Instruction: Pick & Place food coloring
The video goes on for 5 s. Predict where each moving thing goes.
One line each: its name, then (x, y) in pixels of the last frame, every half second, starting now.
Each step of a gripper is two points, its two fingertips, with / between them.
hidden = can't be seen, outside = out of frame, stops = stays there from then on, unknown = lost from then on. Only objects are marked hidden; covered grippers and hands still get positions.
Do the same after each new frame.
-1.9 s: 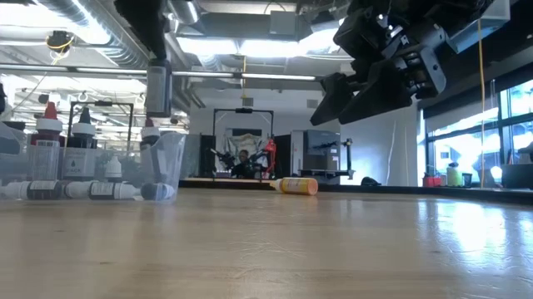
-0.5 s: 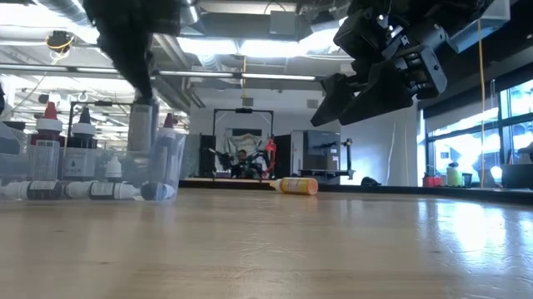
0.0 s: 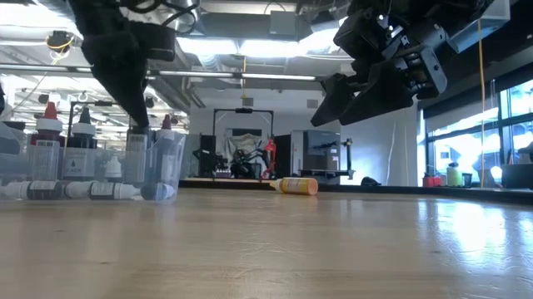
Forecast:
robot's left gripper: (147, 127)/(146, 125) (145, 138)/(145, 137) (146, 137)/(144, 138) (161, 110)/(157, 109) (129, 107)/(122, 107) (110, 141)/(103, 149) (112, 157)/(111, 168) (106, 175)/(105, 188) (106, 184)/(102, 195) (110, 176)/(106, 183) (122, 144)/(119, 141)

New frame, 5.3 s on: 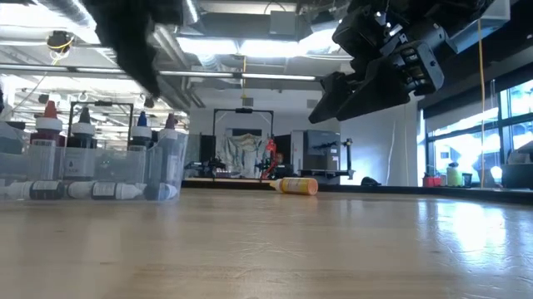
yellow food coloring bottle: (296, 186) (296, 186) (296, 186) (296, 186) (295, 186) (294, 185) (293, 184) (279, 147) (253, 53) (244, 29) (242, 38)
robot's left gripper: (155, 102)/(151, 91) (186, 46)/(182, 32) (176, 66)/(177, 57) (175, 66)/(177, 59) (175, 67)/(177, 59) (175, 67)/(177, 59) (175, 67)/(177, 59) (175, 66)/(177, 58) (179, 59)/(173, 44) (201, 78)/(200, 60) (218, 62)/(211, 44)
robot's right gripper: (336, 117)/(310, 121) (333, 80)/(301, 91) (291, 98)/(294, 103) (288, 159)/(298, 158) (293, 184)/(304, 180) (300, 190)/(308, 187) (300, 189)/(306, 187) (287, 152)/(292, 152) (264, 52)/(264, 61) (258, 37)/(257, 47) (257, 44)/(256, 53)

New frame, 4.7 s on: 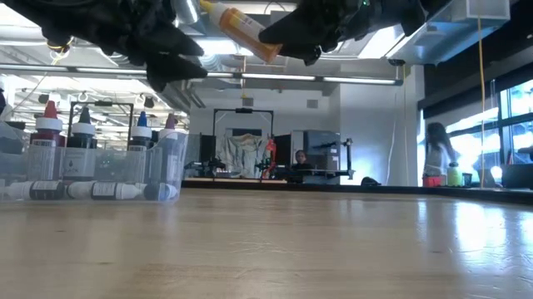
yellow food coloring bottle: (244, 31) (241, 42) (239, 50) (238, 53) (239, 55) (231, 59) (186, 78) (142, 99) (114, 126) (114, 144) (118, 148)
robot's left gripper: (206, 75)/(203, 56) (223, 61)/(216, 43) (224, 47)/(215, 27) (225, 53)/(217, 35) (223, 51)/(219, 41) (222, 51)/(217, 42) (175, 55)/(171, 49) (119, 68)/(112, 62) (116, 102)/(110, 101) (119, 125)/(112, 128) (127, 118)/(121, 121)
robot's right gripper: (259, 38)/(258, 48) (256, 48)/(256, 57) (254, 63)/(253, 71) (253, 61)/(252, 69) (253, 63)/(253, 70) (266, 56)/(263, 69) (311, 59)/(310, 71) (308, 73)/(311, 82) stops

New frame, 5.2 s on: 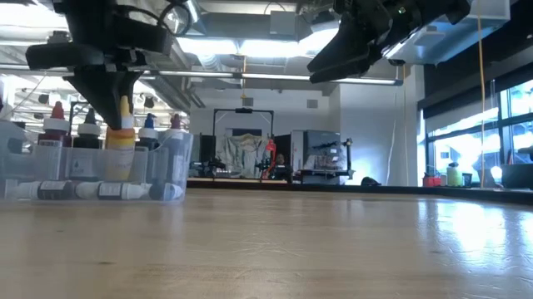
yellow food coloring bottle: (120, 149) (125, 140) (123, 139) (117, 143) (114, 148) (111, 154) (112, 154) (112, 152) (112, 155) stops
robot's left gripper: (125, 124)/(117, 128) (127, 122)/(118, 123) (129, 111)/(121, 114) (123, 118)/(118, 121) (113, 128)/(109, 131) (116, 134)/(112, 138) (120, 132)/(117, 137) (121, 128)/(119, 134) (118, 129)/(116, 136) (115, 131)/(111, 138) (112, 127)/(108, 136)
robot's right gripper: (308, 70)/(310, 81) (307, 69)/(310, 80) (309, 72)/(311, 82) (305, 95)/(308, 101) stops

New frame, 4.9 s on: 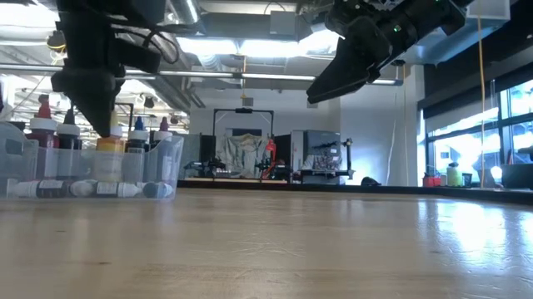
robot's left gripper: (109, 128)/(105, 136) (103, 129)/(99, 137) (110, 109)/(106, 116) (132, 55)/(135, 57) (140, 39)/(151, 40) (170, 93)/(179, 89) (165, 150)/(175, 149) (153, 169)/(164, 169) (150, 170)/(160, 171) (152, 170)/(162, 171) (149, 186)/(159, 187)
robot's right gripper: (307, 95)/(309, 101) (307, 95)/(308, 101) (307, 95)/(308, 101) (308, 97)/(310, 103) (310, 99)/(308, 101) (309, 103)/(308, 104) (312, 111)/(312, 111) stops

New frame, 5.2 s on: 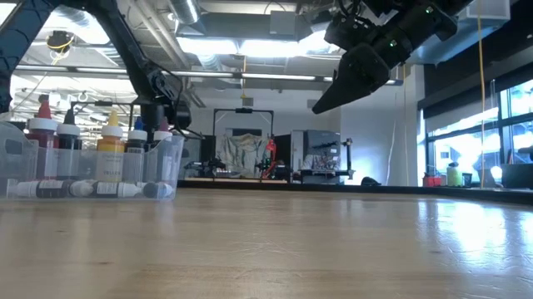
robot's left gripper: (150, 186)/(160, 187) (155, 183)/(166, 184) (156, 183)/(168, 184) (156, 183)/(168, 183) (152, 182)/(169, 183) (156, 183)/(176, 182) (162, 182)/(181, 180) (162, 182)/(182, 180) stops

